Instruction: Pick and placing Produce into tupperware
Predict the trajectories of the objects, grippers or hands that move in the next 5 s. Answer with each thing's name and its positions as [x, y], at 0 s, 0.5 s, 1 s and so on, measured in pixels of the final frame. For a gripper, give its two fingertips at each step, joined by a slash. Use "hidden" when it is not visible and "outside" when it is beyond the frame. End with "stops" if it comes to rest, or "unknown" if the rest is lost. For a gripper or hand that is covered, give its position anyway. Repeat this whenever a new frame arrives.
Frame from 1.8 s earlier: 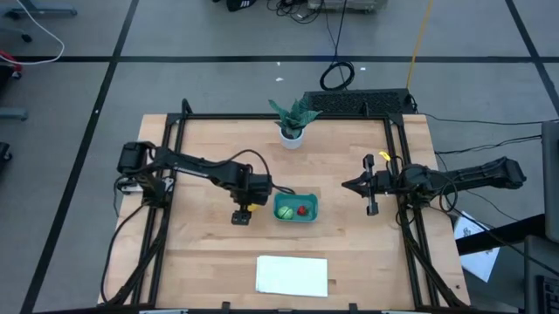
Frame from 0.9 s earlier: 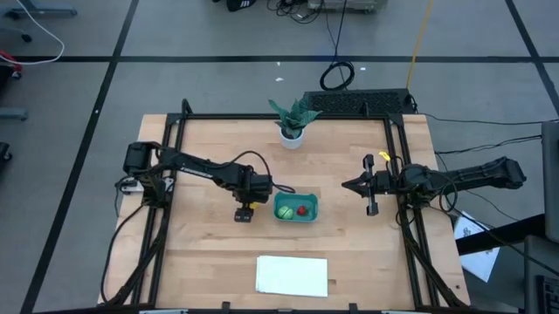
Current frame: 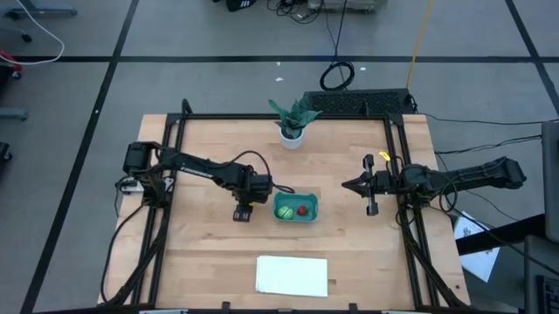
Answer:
yellow lemon: [253, 203] hidden hidden hidden hidden [217, 150] [215, 152] [213, 155] [216, 162] [220, 169] [222, 175]
robot's left gripper: [252, 197]/[250, 208] [255, 192]/[252, 204] [260, 187]/[258, 199] [263, 182]/[260, 194] [256, 166]/[254, 179] [235, 147]/[234, 161] [215, 143]/[215, 158] [218, 147]/[219, 162] [222, 156]/[221, 171] [228, 164]/[228, 178] [228, 169]/[226, 183]

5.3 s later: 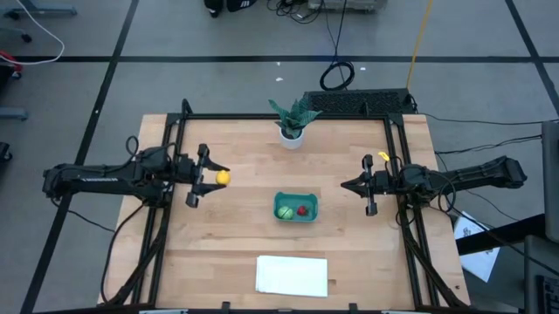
yellow lemon: [223, 178] [238, 179] [251, 181] [264, 183] [279, 185] [287, 189] [294, 193] [294, 196] [298, 197] [297, 201] [297, 203]
robot's left gripper: [229, 171]/[226, 186] [243, 172]/[241, 186] [258, 175]/[254, 189] [270, 178]/[266, 192] [286, 180]/[282, 192] [296, 182]/[294, 194] [299, 191]/[297, 202] [299, 192]/[298, 204] [304, 193]/[302, 205] [302, 198]/[299, 209] [303, 198]/[300, 209]

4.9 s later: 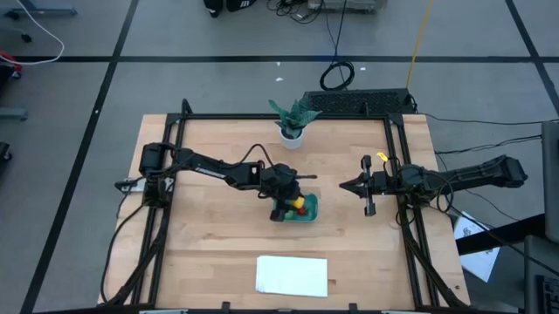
robot's left gripper: [303, 199]/[300, 210] [304, 199]/[302, 211] [304, 199]/[302, 211] [303, 200]/[300, 211] [302, 200]/[299, 213] [303, 197]/[299, 212] [302, 191]/[299, 203] [294, 195]/[293, 196] [276, 180]/[276, 180] [262, 168]/[262, 169] [241, 163]/[241, 163]

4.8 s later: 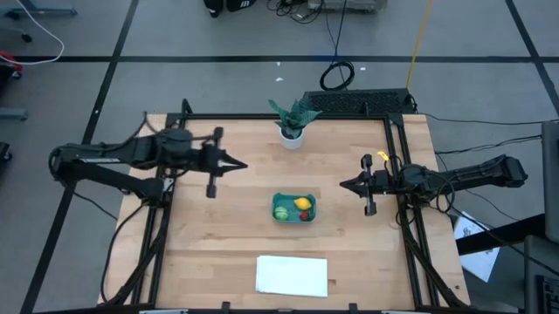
robot's left gripper: [249, 166]/[249, 167] [229, 163]/[229, 164] [222, 166]/[222, 167] [223, 165]/[223, 165] [222, 163]/[222, 163] [223, 170]/[223, 170] [223, 174]/[223, 174] stops

